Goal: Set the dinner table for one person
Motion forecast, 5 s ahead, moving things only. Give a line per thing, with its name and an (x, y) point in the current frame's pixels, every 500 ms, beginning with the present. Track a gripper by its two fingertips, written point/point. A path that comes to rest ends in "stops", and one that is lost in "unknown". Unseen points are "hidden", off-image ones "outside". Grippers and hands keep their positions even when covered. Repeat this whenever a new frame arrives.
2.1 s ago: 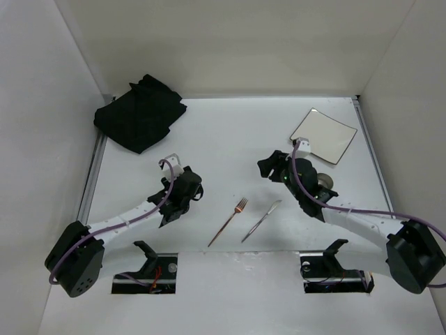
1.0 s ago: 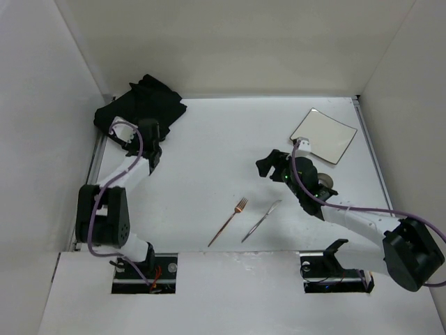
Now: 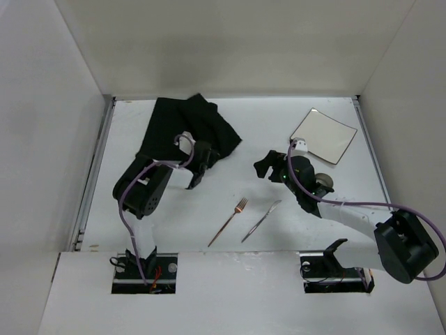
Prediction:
black cloth placemat: (187, 131) (195, 135) (198, 136) (198, 136) (198, 136) (204, 140) (213, 151) (215, 153) (214, 148) (214, 148) (219, 150)
robot's left gripper: (215, 154)/(217, 152) (189, 162)/(196, 153) (155, 178)/(161, 166) (153, 173)/(157, 160) (156, 162)/(158, 154) (168, 164)/(168, 163) (158, 177)/(160, 173) (150, 191)/(156, 180) (157, 192)/(165, 181) (157, 189)/(165, 178) (162, 188)/(163, 186)
robot's right gripper: (255, 163)/(272, 166) (255, 163)/(272, 166) (241, 149)/(260, 154) (237, 150)/(254, 156) (242, 148)/(247, 150) (255, 158)/(255, 158) (266, 172)/(283, 181) (258, 178)/(261, 180) (271, 151)/(285, 159) (271, 172)/(272, 173) (277, 177)/(277, 177)

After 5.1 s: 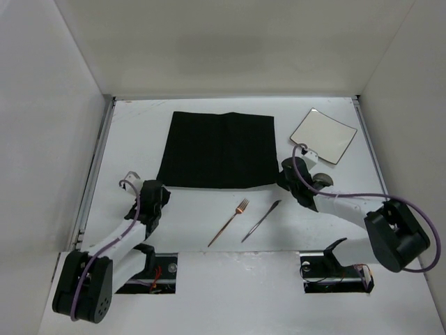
black cloth placemat: (220, 151) (224, 153) (223, 154) (222, 156) (222, 156) (222, 156) (222, 157) (224, 160) stops
robot's left gripper: (163, 191)/(164, 189) (168, 184)/(173, 179) (167, 180)/(172, 174) (166, 190)/(173, 182) (160, 201)/(169, 191) (162, 196)/(169, 188) (165, 191)/(166, 190) (164, 194)/(165, 193) (163, 187)/(170, 180) (191, 180)/(199, 176) (200, 175)/(208, 172)
robot's right gripper: (279, 176)/(279, 176) (280, 171)/(286, 174) (265, 178)/(268, 179) (270, 173)/(282, 178) (275, 179)/(284, 183) (276, 181)/(287, 187) (280, 187)/(281, 187) (282, 189)/(285, 190) (291, 163)/(299, 168) (341, 148)/(344, 153) (339, 153)/(342, 162)

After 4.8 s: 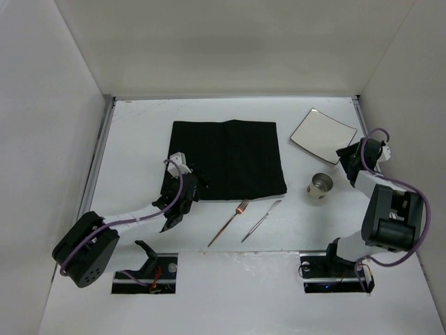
white square plate: (323, 135) (323, 135) (323, 135) (322, 134) (322, 132) (322, 131) (311, 126) (287, 116) (236, 128) (224, 147) (222, 151)
robot's left gripper: (198, 176)/(206, 173) (202, 173)/(210, 170) (202, 173)/(211, 170) (202, 173)/(210, 169) (202, 173)/(210, 170) (202, 172)/(210, 169) (202, 172)/(210, 169) (199, 169)/(206, 165) (187, 168)/(194, 164) (182, 176)/(189, 172) (181, 180)/(188, 176)
robot's right gripper: (340, 151)/(344, 159) (338, 154)/(340, 162) (336, 157)/(337, 162) (333, 153)/(333, 160) (334, 152)/(334, 152) (336, 150)/(336, 150) (332, 143)/(332, 143) (301, 135)/(301, 135) (261, 145)/(261, 145) (248, 162)/(248, 162) (244, 166)/(244, 166)

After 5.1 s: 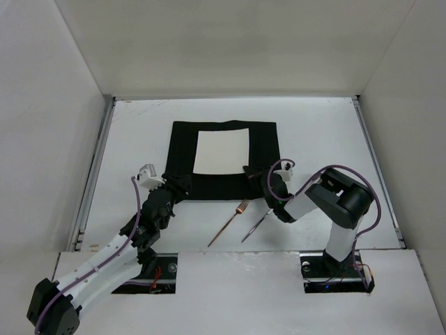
metal cup: hidden hidden (320, 186) (320, 186) (320, 186) (320, 186) (320, 186) (312, 167) (276, 137) (266, 129) (266, 131)
robot's left gripper: (181, 180)/(188, 176) (182, 181)/(188, 177) (183, 182)/(190, 178) (184, 182)/(191, 178) (188, 183)/(195, 180) (190, 182)/(195, 179) (200, 185)/(203, 184) (202, 188)/(207, 186) (202, 189)/(208, 188) (202, 186)/(208, 185) (203, 185)/(210, 184)
robot's right gripper: (244, 166)/(244, 166) (241, 170)/(241, 170) (242, 162)/(243, 169) (251, 169)/(254, 177) (319, 157)/(321, 160) (334, 178)/(340, 183) (331, 186)/(335, 189) (329, 173)/(329, 173) (283, 128)/(283, 128) (276, 126)/(276, 126) (272, 125)/(282, 129)

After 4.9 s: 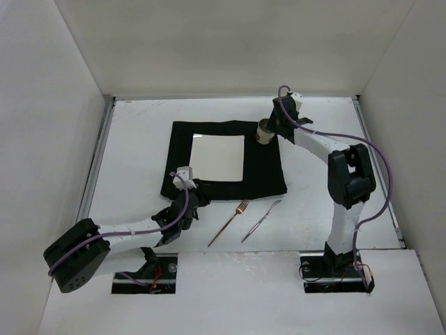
robot's left gripper: (203, 185)/(209, 184) (212, 191)/(218, 191) (215, 208)/(219, 210) (221, 220)/(228, 224) (219, 226)/(227, 231) (227, 227)/(230, 229) (222, 199)/(225, 200) (192, 159)/(194, 159) (182, 157)/(184, 157) (179, 162)/(181, 162) (172, 160)/(181, 160)
robot's right gripper: (272, 125)/(281, 129) (285, 133)/(285, 133) (287, 149)/(287, 149) (288, 148)/(295, 151) (285, 146)/(293, 150) (288, 145)/(297, 149) (289, 145)/(298, 149) (287, 146)/(296, 151) stops

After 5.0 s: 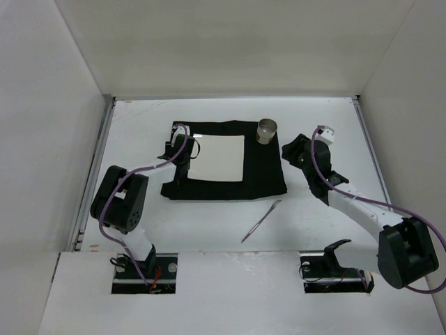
silver knife: (261, 221) (261, 221) (261, 221) (261, 221) (262, 221) (265, 218) (254, 174) (254, 159) stops
robot's left gripper: (172, 161)/(181, 161) (222, 176)/(229, 179) (250, 214)/(258, 220) (254, 223)/(262, 230) (257, 223)/(262, 228) (261, 224)/(263, 225) (250, 179)/(252, 179) (254, 162)/(257, 162) (254, 164)/(256, 163) (253, 164)/(258, 163) (258, 159)/(267, 159)
robot's right gripper: (284, 146)/(293, 151) (299, 147)/(300, 148) (302, 148)/(307, 152) (301, 148)/(307, 152) stops

